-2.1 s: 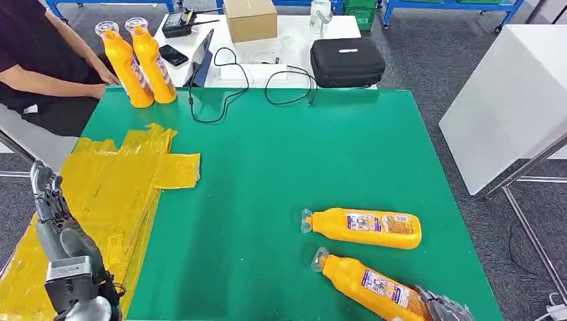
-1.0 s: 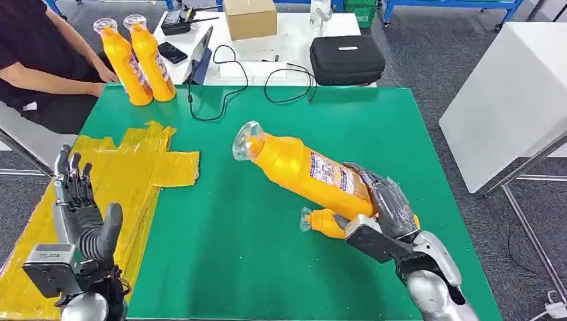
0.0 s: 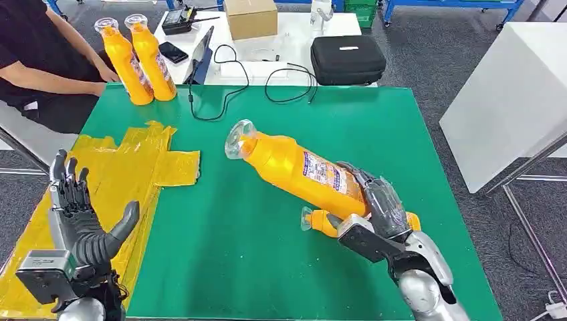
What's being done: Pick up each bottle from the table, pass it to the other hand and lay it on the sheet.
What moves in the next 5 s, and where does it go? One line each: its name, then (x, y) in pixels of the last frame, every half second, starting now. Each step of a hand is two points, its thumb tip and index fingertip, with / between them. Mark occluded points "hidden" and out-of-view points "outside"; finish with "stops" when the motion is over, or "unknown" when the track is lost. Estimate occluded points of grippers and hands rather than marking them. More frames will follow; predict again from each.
orange detergent bottle: (305, 176) (286, 177) (239, 145) (199, 105) (179, 122) (134, 160) (102, 194) (101, 195) (102, 196) stops
left robot hand: (135, 203)/(62, 152) (137, 213)/(80, 158) (141, 222)/(108, 163) (141, 218)/(110, 161) (141, 217)/(111, 162) (140, 214)/(110, 159) (136, 209)/(106, 155) (137, 207)/(108, 154) (140, 208)/(112, 158) (141, 211)/(118, 167) (143, 209)/(123, 172)
right robot hand: (330, 216)/(337, 164) (314, 217)/(320, 163) (277, 191)/(279, 135) (248, 154)/(246, 100) (233, 164)/(228, 114) (194, 194)/(188, 146) (159, 221)/(156, 177) (157, 221)/(154, 179) (157, 223)/(153, 181) (158, 226)/(149, 183) (161, 228)/(149, 183)

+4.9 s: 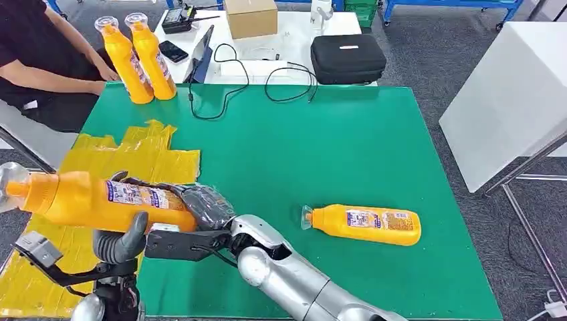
orange detergent bottle: (105, 202) (108, 184) (111, 167) (108, 144) (133, 164) (140, 200) (151, 216) (156, 219) (156, 213) (157, 207) (159, 214)
left robot hand: (143, 213)/(123, 174) (147, 195)/(120, 163) (151, 177)/(117, 152) (149, 159)/(99, 144) (142, 184)/(132, 139) (146, 217)/(144, 179) (153, 232)/(157, 194) (155, 232)/(155, 194) (154, 224)/(142, 184) (153, 215)/(130, 174) (139, 207)/(105, 167)
right robot hand: (159, 229)/(146, 184) (170, 225)/(161, 180) (181, 221)/(176, 175) (196, 210)/(194, 165) (221, 185)/(218, 142) (256, 173)/(248, 132) (259, 174)/(250, 134) (263, 179)/(254, 139) (268, 187)/(261, 146) (274, 194)/(267, 153) (278, 199)/(271, 158)
person's right hand: (112, 83)/(119, 90) (112, 83)/(119, 90) (112, 83)/(119, 90) (111, 83)/(118, 90) (111, 83)/(118, 90) (112, 83)/(119, 90) (112, 83)/(119, 90) (104, 80)/(114, 86) (92, 75)/(105, 81) (79, 70)/(97, 76) (90, 99)/(99, 106)

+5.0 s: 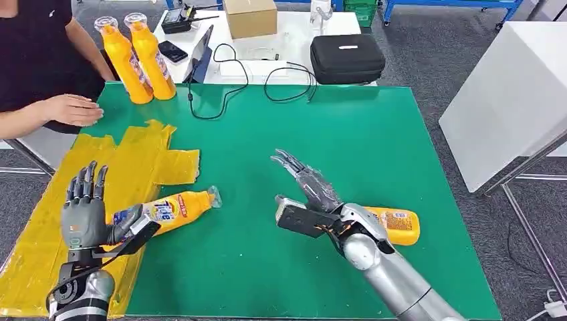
orange detergent bottle: (159, 214) (158, 214) (148, 151) (134, 126) (96, 75) (102, 61) stops
orange detergent bottle: (364, 225) (364, 225) (364, 225) (364, 225) (364, 225) (364, 225) (364, 225) (364, 225) (376, 215) (377, 210) (346, 185)
left robot hand: (139, 207)/(105, 167) (80, 180)/(60, 157) (34, 223)/(46, 176) (27, 229)/(42, 179) (34, 221)/(54, 167) (42, 215)/(63, 162) (42, 212)/(64, 160) (43, 210)/(65, 159) (40, 209)/(65, 158) (39, 208)/(65, 157) (52, 215)/(72, 167)
right robot hand: (278, 199)/(271, 158) (268, 223)/(265, 171) (315, 289)/(318, 226) (383, 285)/(390, 224) (392, 260)/(411, 206) (381, 246)/(404, 199) (368, 242)/(386, 197) (359, 240)/(374, 198) (365, 229)/(381, 198) (367, 224)/(385, 197) (350, 209)/(359, 176)
person's right hand: (90, 99)/(99, 106) (135, 171)/(156, 183) (120, 127)/(136, 130) (109, 110)/(115, 132) (97, 92)/(112, 102) (97, 79)/(94, 90) (102, 84)/(106, 92) stops

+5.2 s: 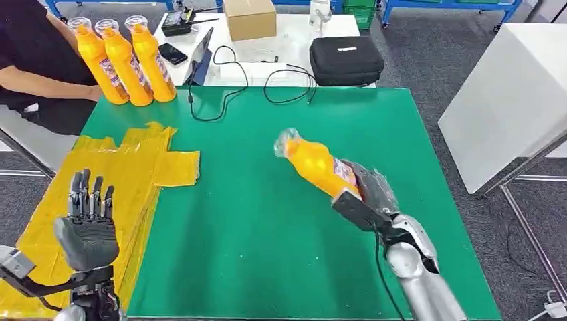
orange detergent bottle: (325, 169) (270, 142) (228, 156) (185, 169) (149, 188) (116, 211) (88, 232) (81, 241) stops
left robot hand: (60, 220)/(77, 174) (115, 218)/(91, 172) (131, 215)/(100, 173) (148, 212)/(108, 173) (148, 216)/(104, 176) (139, 225)/(92, 180) (129, 234)/(79, 184) (124, 240)/(74, 187) (124, 240)/(82, 194) (124, 241)/(94, 204) (123, 243)/(95, 205)
right robot hand: (338, 200)/(341, 161) (277, 180)/(289, 129) (243, 192)/(249, 142) (209, 204)/(208, 155) (179, 220)/(176, 173) (151, 239)/(150, 193) (128, 257)/(126, 210) (126, 265)/(119, 214) (126, 265)/(119, 214) (124, 268)/(118, 214) (121, 273)/(115, 216)

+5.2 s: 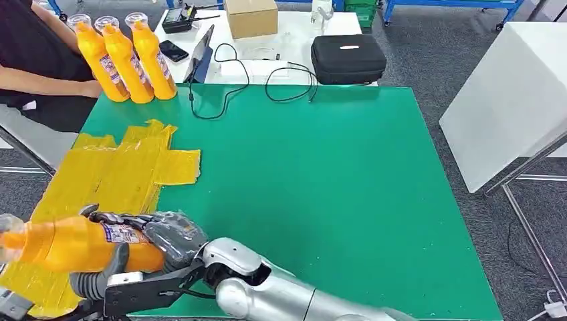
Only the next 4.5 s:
orange detergent bottle: (81, 246) (104, 231) (101, 223) (97, 220) (95, 218) (72, 214) (88, 211) (97, 211) (97, 211) (127, 220)
left robot hand: (123, 244)/(95, 206) (146, 233)/(118, 193) (139, 220)/(104, 186) (135, 216)/(98, 183) (133, 215)/(97, 183) (102, 225)/(71, 183) (112, 226)/(108, 178) (120, 227)/(124, 179) (121, 226)/(124, 179) (147, 234)/(150, 185)
right robot hand: (120, 276)/(113, 217) (141, 268)/(137, 205) (188, 240)/(186, 182) (205, 232)/(204, 174) (217, 229)/(216, 172) (252, 205)/(247, 149) (262, 204)/(255, 148) stops

